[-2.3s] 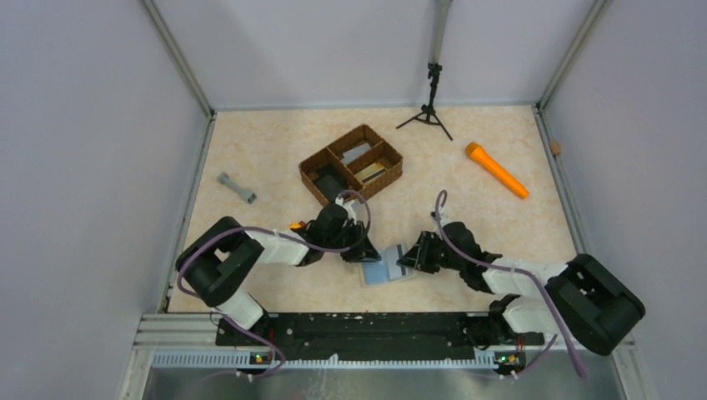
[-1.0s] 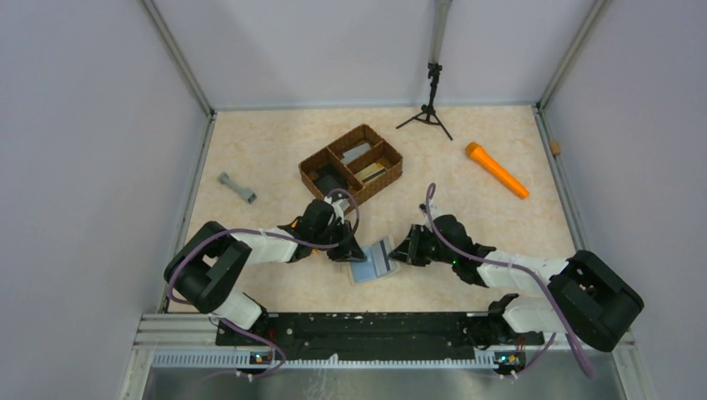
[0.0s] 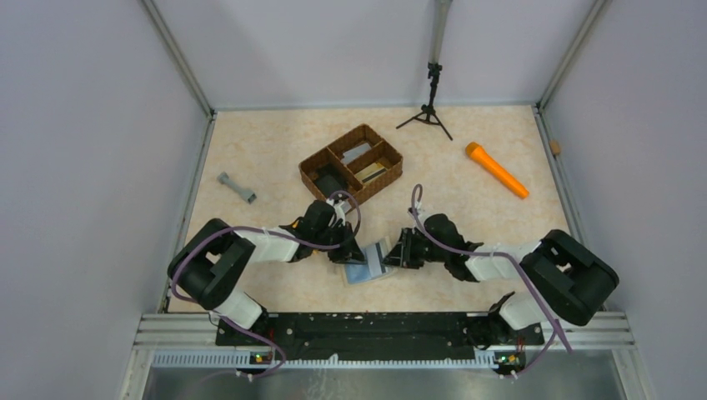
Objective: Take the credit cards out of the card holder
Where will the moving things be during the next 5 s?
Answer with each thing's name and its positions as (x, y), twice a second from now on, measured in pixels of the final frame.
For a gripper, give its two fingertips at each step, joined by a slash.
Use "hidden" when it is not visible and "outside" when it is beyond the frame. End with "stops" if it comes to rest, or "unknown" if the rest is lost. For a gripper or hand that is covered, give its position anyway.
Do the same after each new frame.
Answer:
beige card holder with blue sleeves: (368, 261) (369, 260) (367, 255) (366, 251) (367, 252) (367, 252) (364, 251) (366, 250) (370, 248) stops
silver card with black stripe: (377, 260) (376, 258) (374, 253) (372, 249) (372, 250) (372, 250) (373, 247) (376, 246) stops
robot's right gripper: (381, 262)/(384, 262) (381, 261)/(381, 261) (379, 252)/(379, 252) (378, 251)/(378, 251) (378, 253)/(378, 253) (378, 252)/(378, 252) (377, 252)/(377, 252) (374, 250)/(376, 251) (378, 246)/(379, 246) stops

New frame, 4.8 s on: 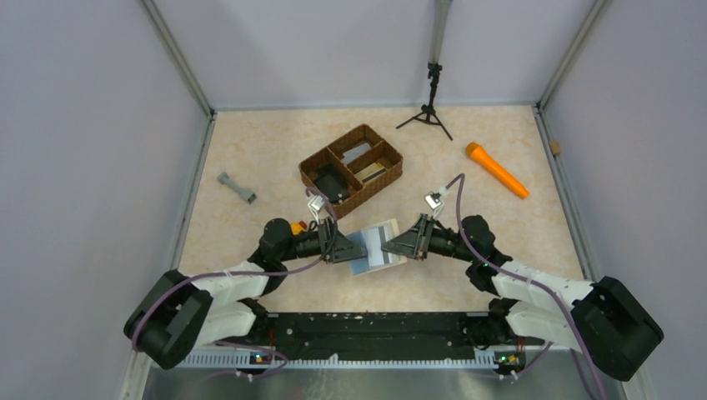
beige card holder with blue sleeves: (374, 248) (374, 248) (374, 248) (374, 247) (379, 243) (396, 234) (410, 236) (411, 234) (416, 225) (416, 224) (413, 232)
silver card with black stripe: (380, 245) (379, 246) (379, 245) (376, 245) (371, 245) (359, 233) (344, 183) hidden hidden hidden hidden
silver card with black stripe: hidden hidden hidden hidden hidden (404, 231) (415, 234) (416, 232) (422, 224) (422, 223) (420, 230)
robot's left gripper: (366, 252)/(367, 251) (371, 248)/(371, 247) (372, 245)/(372, 245) (368, 247)/(368, 247) (363, 247)/(363, 247) (353, 240)/(353, 240) (341, 187)/(341, 187) (336, 139)/(336, 139) (345, 138)/(345, 138) (348, 141)/(351, 146) (335, 126)/(356, 146)
robot's right gripper: (382, 245)/(382, 246) (381, 246)/(381, 247) (382, 244)/(383, 245) (388, 244)/(388, 244) (391, 240)/(391, 240) (410, 231)/(410, 231) (422, 233)/(422, 233) (423, 231)/(424, 231) (428, 223)/(429, 223) (429, 223)/(430, 223) (425, 228)/(426, 228)

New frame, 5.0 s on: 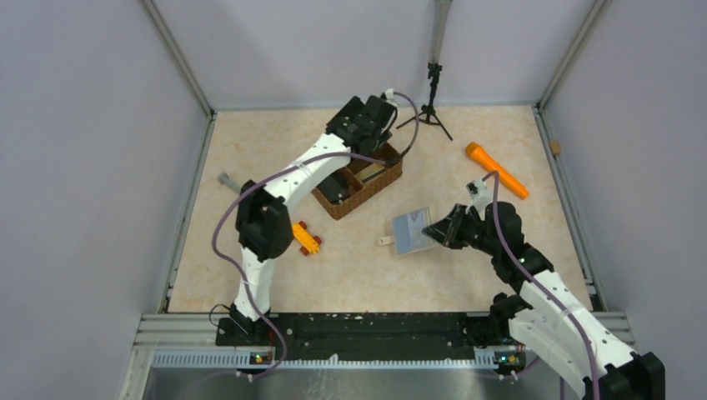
beige card holder with blue sleeves: (413, 232) (404, 234) (395, 240) (391, 244) (389, 247) (389, 249) (391, 249) (393, 247) stops
silver card with black stripe: (420, 230) (411, 232) (402, 238) (400, 242) (398, 244) (398, 245) (398, 246) (395, 246) (392, 246) stops
robot's left gripper: (335, 125)/(356, 146) (327, 195)/(357, 202) (357, 237)/(370, 245) (364, 239)/(369, 247) (367, 248)/(367, 248) (366, 251)/(366, 251) (372, 250)/(372, 250) (378, 247)/(378, 247) (378, 246)/(378, 246) (372, 241)/(374, 244) (376, 245)/(376, 245)
robot's right gripper: (425, 229)/(425, 229) (417, 231)/(417, 231) (410, 236)/(411, 236) (410, 241)/(410, 241) (411, 246)/(411, 246) stops

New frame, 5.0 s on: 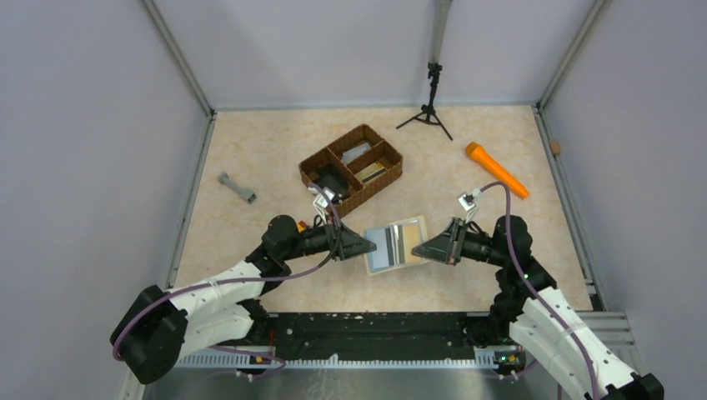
beige card holder with blue sleeves: (395, 245) (393, 248) (396, 248) (400, 248) (403, 249) (401, 250) (400, 252) (399, 252) (399, 252) (365, 237) (330, 221)
silver card with black stripe: (387, 246) (384, 249) (386, 249) (390, 249) (392, 249) (391, 251) (390, 253) (391, 253) (393, 253) (392, 231) (391, 207)
gold card with black stripe: (409, 243) (405, 245) (409, 245) (414, 246) (417, 247) (416, 248) (415, 250) (415, 250) (415, 250) (380, 232) (341, 214)
robot's left gripper: (376, 245)/(376, 245) (374, 246)/(374, 246) (379, 247)/(379, 247) (385, 247)/(385, 247) (382, 245)/(382, 245) (379, 246)/(379, 246) (379, 250)/(379, 250) (380, 249)/(379, 250) (379, 250)/(379, 250) (367, 243)/(367, 243) (325, 221)/(325, 221)
robot's right gripper: (413, 249)/(413, 249) (422, 228)/(430, 227) (399, 245)/(404, 243) (395, 243)/(399, 241) (397, 244)/(398, 243) (397, 243)/(397, 243) (394, 249)/(394, 248) (395, 249)/(395, 249) (398, 247)/(398, 247) (405, 241)/(405, 241) (407, 215)/(407, 215)

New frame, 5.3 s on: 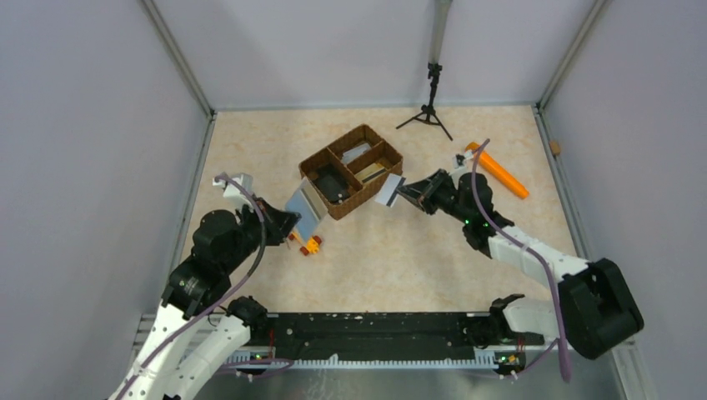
beige card holder with blue sleeves: (305, 210) (297, 215) (298, 214) (299, 214) (306, 215) (327, 218) (343, 219) (348, 221) (350, 227) (357, 231) (364, 234)
silver card with black stripe: (390, 190) (369, 152) (360, 146) (357, 146) stops
gold card with black stripe: (315, 201) (306, 207) (305, 207) (307, 207) (316, 207) (337, 210) (356, 212) (360, 214) (364, 219) (372, 223) (380, 226)
robot's left gripper: (299, 214)/(299, 214) (291, 218)/(291, 218) (291, 218)/(291, 218) (292, 217)/(292, 217) (300, 216)/(300, 216) (319, 220)/(319, 220) (330, 222)/(330, 222) (332, 223)/(332, 223) (334, 231)/(334, 231) (339, 233)/(339, 233) (343, 234)/(343, 234)
robot's right gripper: (397, 189)/(397, 189) (373, 148)/(373, 148) (365, 143)/(365, 143) (360, 138)/(362, 142) (360, 135)/(372, 152) (360, 160)/(375, 162) (377, 191)/(389, 186) (381, 208)/(392, 202) (382, 218)/(392, 211) (386, 229)/(394, 222) (389, 231)/(389, 226)

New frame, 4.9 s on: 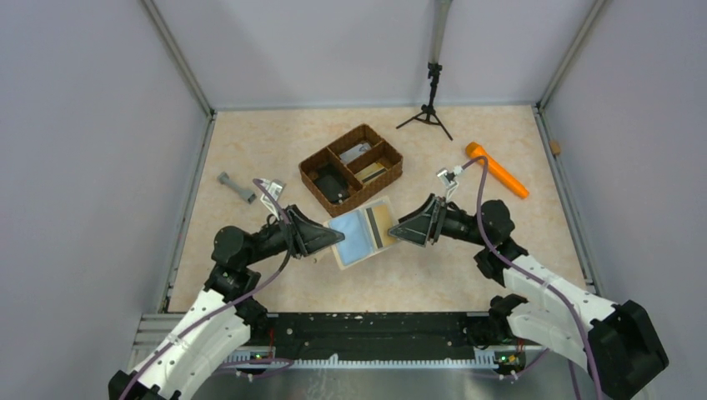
gold card with black stripe: (380, 225) (382, 230) (382, 231) (383, 230) (382, 231) (380, 233) (378, 233) (376, 235) (376, 239) stops
robot's left gripper: (343, 233)/(343, 233) (343, 237)/(343, 237) (341, 236)/(343, 239) (323, 236)/(333, 239) (357, 247)/(361, 250) (367, 243)/(371, 245) (370, 240)/(371, 241) (366, 238)/(367, 238) (370, 237)/(370, 237) (366, 241)/(366, 241) (362, 244)/(362, 244)
robot's right gripper: (388, 230)/(390, 224) (392, 230)/(391, 230) (391, 231)/(391, 231) (391, 230)/(392, 230) (390, 231)/(390, 231) (388, 233)/(388, 233) (386, 231)/(386, 231) (385, 234)/(385, 234) stops

